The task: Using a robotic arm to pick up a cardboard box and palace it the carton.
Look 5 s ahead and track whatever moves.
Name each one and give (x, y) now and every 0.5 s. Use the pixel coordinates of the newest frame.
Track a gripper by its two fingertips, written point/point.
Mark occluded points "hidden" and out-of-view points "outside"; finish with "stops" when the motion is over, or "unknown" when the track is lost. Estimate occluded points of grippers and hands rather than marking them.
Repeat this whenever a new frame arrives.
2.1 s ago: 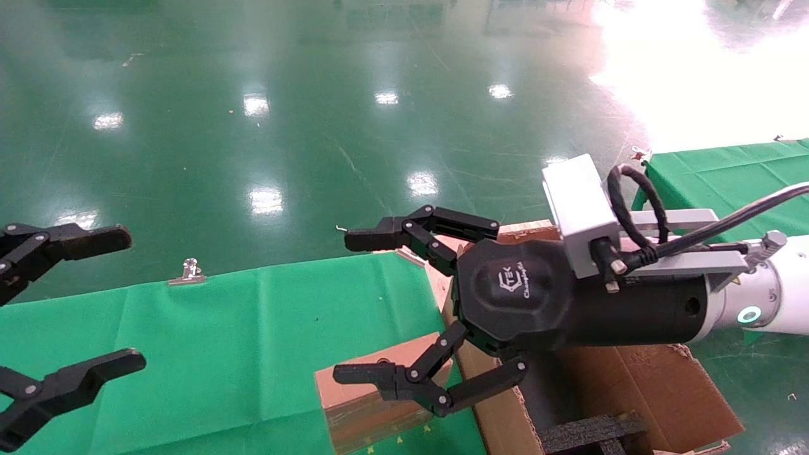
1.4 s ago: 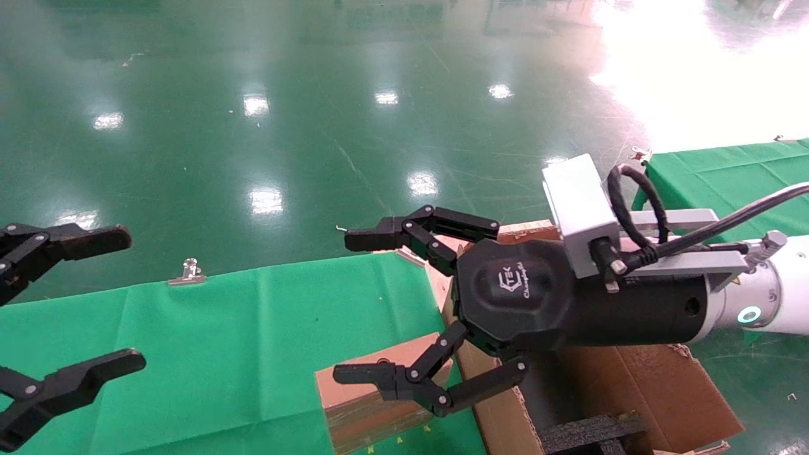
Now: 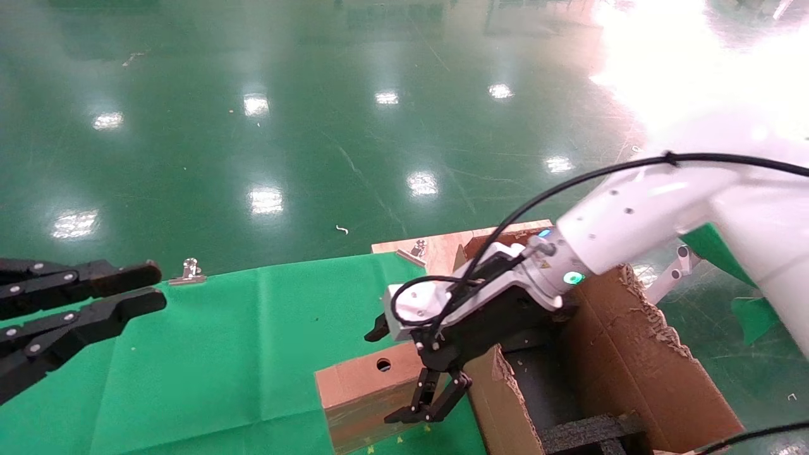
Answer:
small brown cardboard box: (383, 393) (383, 393) (383, 393) (383, 393) (385, 396) (385, 306) (404, 220) (501, 209) (600, 238) (602, 255) (623, 279)
robot's left gripper: (56, 325)/(52, 293) (57, 312)/(56, 305) (57, 313)/(56, 304) (55, 330)/(50, 289) (41, 362)/(31, 270) (27, 380)/(17, 262) stops
robot's right gripper: (391, 411)/(374, 347) (403, 403)/(378, 348) (398, 400)/(372, 348) (395, 398)/(374, 356) (388, 390)/(377, 367) (382, 315)/(375, 299) (401, 203)/(396, 186) (525, 189)/(522, 172) (615, 238)/(613, 223) (615, 244)/(615, 229) (622, 260)/(627, 249)

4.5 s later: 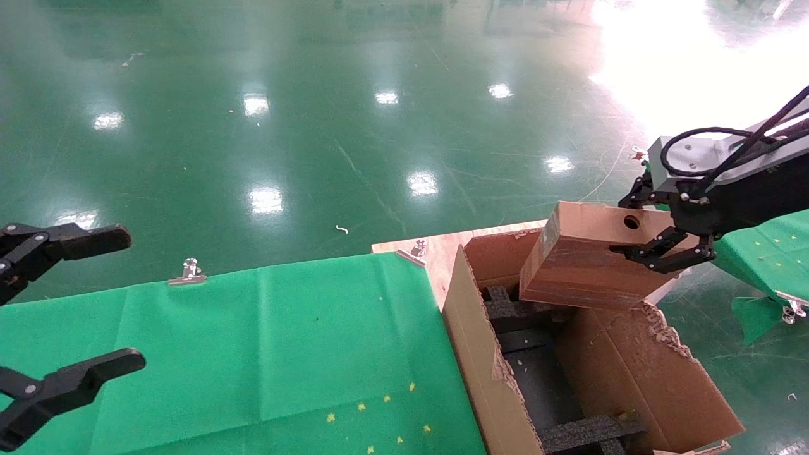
small brown cardboard box: (602, 255) (623, 279) (641, 299) (646, 303) (643, 307) (643, 324) (633, 331) (620, 342) (611, 354) (607, 361) (605, 364)
robot's right gripper: (615, 244)/(615, 229) (622, 260)/(627, 249) (643, 275)/(653, 270) (646, 276)/(657, 272) (644, 284)/(656, 280) (643, 299)/(655, 296) (633, 309)/(643, 306) (617, 324)/(627, 321) (606, 342)/(615, 339) (601, 358)/(610, 356) (597, 364)/(606, 362)

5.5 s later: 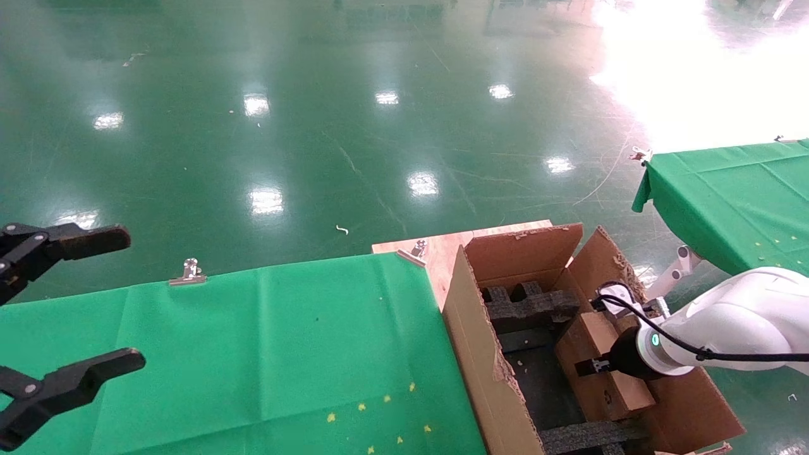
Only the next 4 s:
small brown cardboard box: (604, 367) (591, 367) (580, 367) stops
robot's right gripper: (596, 364)/(607, 361) (590, 355)/(614, 349) (559, 296)/(596, 289) (484, 233)/(526, 227) (453, 235)/(495, 228) (405, 272)/(441, 250) (359, 309)/(388, 267) (334, 339)/(352, 268) unknown

